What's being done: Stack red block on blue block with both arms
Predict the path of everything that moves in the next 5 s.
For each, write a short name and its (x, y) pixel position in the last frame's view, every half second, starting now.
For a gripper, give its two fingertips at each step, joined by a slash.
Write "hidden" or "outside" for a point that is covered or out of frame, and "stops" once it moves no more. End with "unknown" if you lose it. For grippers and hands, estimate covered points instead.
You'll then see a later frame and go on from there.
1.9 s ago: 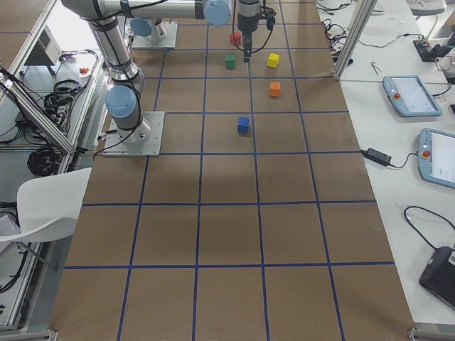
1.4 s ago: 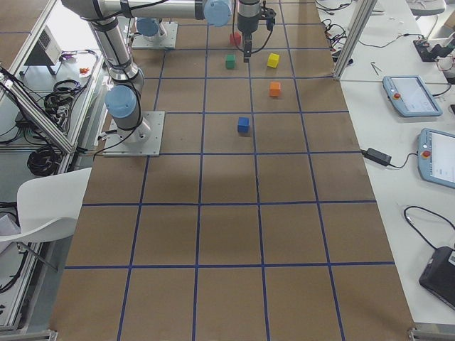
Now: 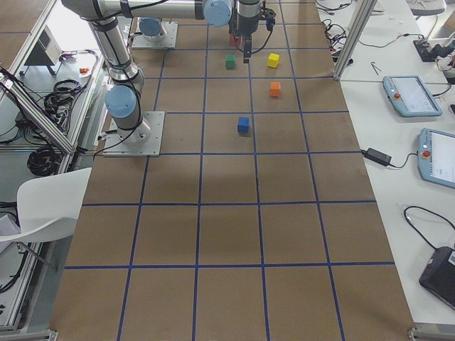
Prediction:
red block: (235, 39) hidden hidden hidden hidden (241, 81) stops
robot's left gripper: (228, 32)/(233, 40) (235, 29)/(238, 34) (245, 29)/(245, 34) (246, 45)/(247, 51) (240, 66)/(241, 72) (239, 69)/(240, 79) (249, 47)/(251, 57) (252, 23)/(254, 32) (251, 13)/(252, 22) (248, 4)/(248, 12) (246, 1)/(247, 9)
robot's right gripper: (245, 48)/(246, 63) (245, 48)/(246, 63) (245, 48)/(246, 62) (245, 48)/(246, 62) (246, 48)/(247, 62) (246, 47)/(247, 62) (244, 50)/(244, 64) (242, 54)/(242, 67) (243, 60)/(242, 72) (240, 67)/(240, 79) (239, 72)/(239, 83)

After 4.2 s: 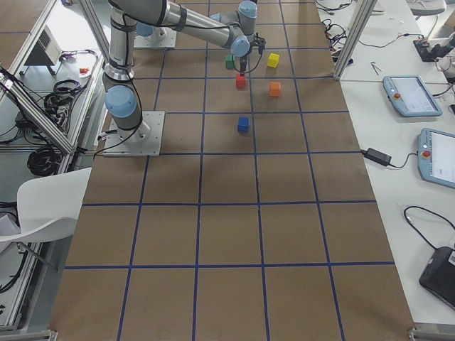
red block: (241, 81) (241, 81) (241, 81) (242, 81) (247, 81) (248, 95) (248, 110) (246, 113) (245, 115) stops
robot's left gripper: (249, 8)/(250, 17) (247, 3)/(248, 11) outside/(246, 6) outside/(244, 3) stops
robot's right gripper: (241, 64)/(241, 75) (239, 69)/(239, 81) (239, 73)/(239, 84) (239, 76)/(239, 84) (245, 78)/(245, 85) (251, 98)/(251, 106) (248, 108)/(246, 116) (243, 112)/(242, 120) stops

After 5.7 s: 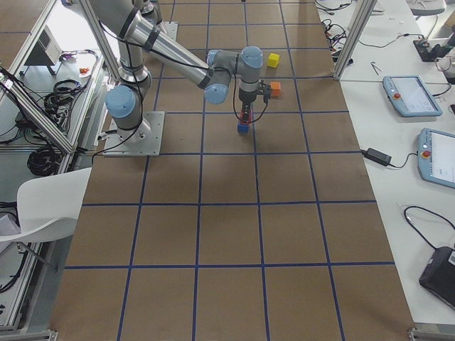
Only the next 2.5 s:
robot's right gripper: (245, 114)/(244, 123) (245, 112)/(245, 123) (255, 97)/(254, 111) (248, 66)/(247, 79) (253, 49)/(254, 62) (256, 41)/(257, 55)

